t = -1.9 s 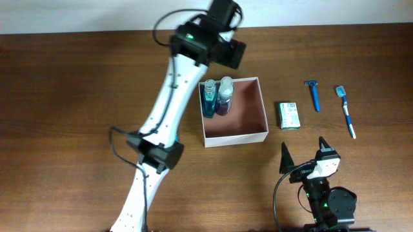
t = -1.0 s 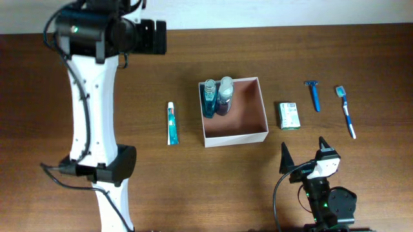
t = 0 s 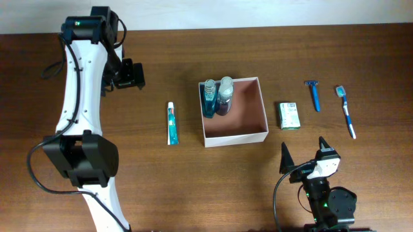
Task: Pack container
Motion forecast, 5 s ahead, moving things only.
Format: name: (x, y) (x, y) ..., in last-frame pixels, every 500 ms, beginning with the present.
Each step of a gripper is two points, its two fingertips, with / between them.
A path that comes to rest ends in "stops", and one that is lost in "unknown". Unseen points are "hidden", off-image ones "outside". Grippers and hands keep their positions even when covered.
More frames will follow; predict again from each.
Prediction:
robot's right gripper: (284, 143)/(316, 139) (284, 143)/(316, 139) (279, 143)/(311, 131) (299, 114)/(342, 101) (293, 85)/(329, 78) (284, 95)/(316, 89) (285, 101)/(314, 97) (283, 106)/(311, 103) (281, 117)/(308, 114) (280, 119)/(306, 116) (279, 122)/(306, 119)

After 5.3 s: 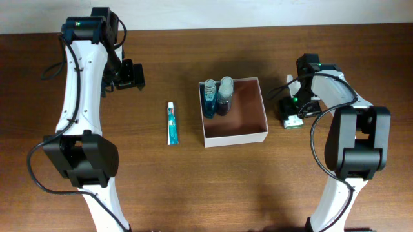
green and white soap box: (292, 115) (294, 113) (296, 114) (289, 111) (276, 104) (263, 97) (251, 99) (243, 107) stops
robot's right gripper: (282, 120)/(303, 117) (284, 116)/(301, 114) (286, 114)/(298, 113) (290, 101)/(302, 100) (274, 89)/(285, 91) (249, 95)/(262, 95) (242, 93)/(256, 93) (243, 93)/(261, 92) (287, 84)/(317, 93) (328, 96)/(355, 112) (342, 101)/(368, 120)

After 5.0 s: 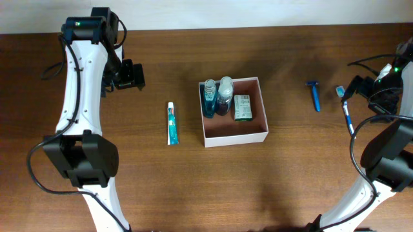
robot's left gripper: (108, 96)/(141, 89) (108, 96)/(141, 89) (104, 94)/(137, 88) (115, 83)/(146, 75) (144, 102)/(175, 97) (151, 120)/(181, 114) (159, 131)/(187, 126) stops

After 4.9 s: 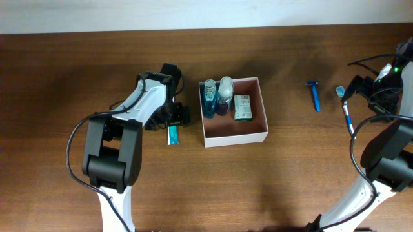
teal toothpaste tube: (172, 124) (172, 124) (172, 124) (168, 118) (162, 89) (198, 79) (249, 81) (246, 92) (234, 118) (227, 132) (227, 132)
robot's left gripper: (157, 130)/(185, 126) (164, 126)/(179, 124) (169, 125)/(175, 124) (168, 125)/(174, 124) (158, 86)/(165, 85) (194, 50)/(202, 50) (253, 71)/(261, 74) (254, 76)/(262, 79) (249, 83)/(261, 87) (205, 67)/(241, 74) (97, 83)/(139, 73)

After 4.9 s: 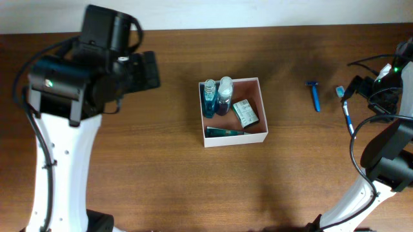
robot's left gripper: (103, 80)/(146, 71) (88, 105)/(125, 90) (96, 115)/(130, 102) stops
robot's right gripper: (342, 101)/(368, 120) (343, 99)/(369, 117) (332, 102)/(355, 123) (351, 90)/(381, 109) (336, 80)/(368, 90) (322, 81)/(356, 82) (308, 97)/(337, 94) (303, 94)/(330, 90) (301, 93)/(328, 90) (298, 101)/(325, 98) (298, 101)/(324, 98)

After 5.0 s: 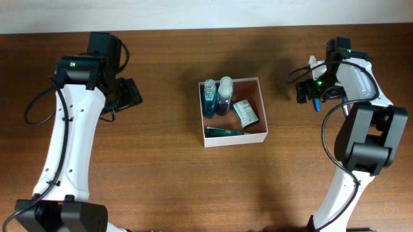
blue disposable razor: (314, 95) (314, 95) (314, 95) (314, 95) (315, 94) (313, 92) (299, 91) (279, 96) (256, 104) (247, 113) (244, 119)
robot's right gripper: (298, 101)/(324, 98) (296, 104)/(322, 102) (304, 103)/(318, 101) (308, 100)/(314, 99) (312, 102)/(312, 102) (319, 94)/(319, 94) (299, 91)/(299, 91) (271, 111)/(272, 111) (249, 108)/(249, 108) (246, 115)/(246, 115) (241, 112)/(250, 115)

